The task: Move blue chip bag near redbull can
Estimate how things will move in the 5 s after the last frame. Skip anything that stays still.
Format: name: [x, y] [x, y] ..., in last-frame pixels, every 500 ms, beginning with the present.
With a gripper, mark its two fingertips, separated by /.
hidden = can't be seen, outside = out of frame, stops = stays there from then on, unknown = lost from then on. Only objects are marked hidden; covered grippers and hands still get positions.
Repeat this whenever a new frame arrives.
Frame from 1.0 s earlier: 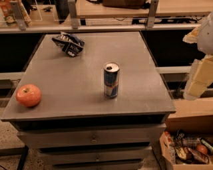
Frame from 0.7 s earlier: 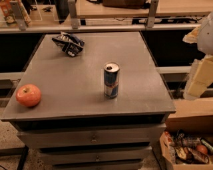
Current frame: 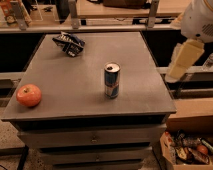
robot gripper with yellow fingers: [169, 81]/[170, 26] [150, 61]/[154, 10] [150, 61]/[154, 10] [138, 48]/[145, 2] [122, 42]/[132, 3] [110, 42]/[120, 6] [105, 43]/[115, 8] [99, 44]/[109, 9] [93, 44]/[104, 12] [88, 47]/[100, 17] [83, 51]/[95, 23]

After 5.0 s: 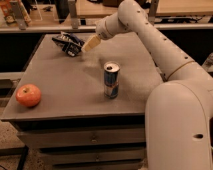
blue chip bag: [69, 44] [69, 44] [69, 44] [67, 44] [68, 44] [75, 42] [81, 44] [81, 52] [84, 59] [85, 62] [85, 61]
robot gripper with yellow fingers: [83, 51]/[95, 23] [78, 55]/[88, 27] [73, 56]/[81, 33] [72, 52]/[76, 37] [73, 48]/[76, 41] [81, 47]/[82, 41] [87, 49]/[88, 43] [90, 56]/[90, 49] [94, 62]/[93, 55] [97, 64]/[95, 57] [98, 64]/[96, 57]

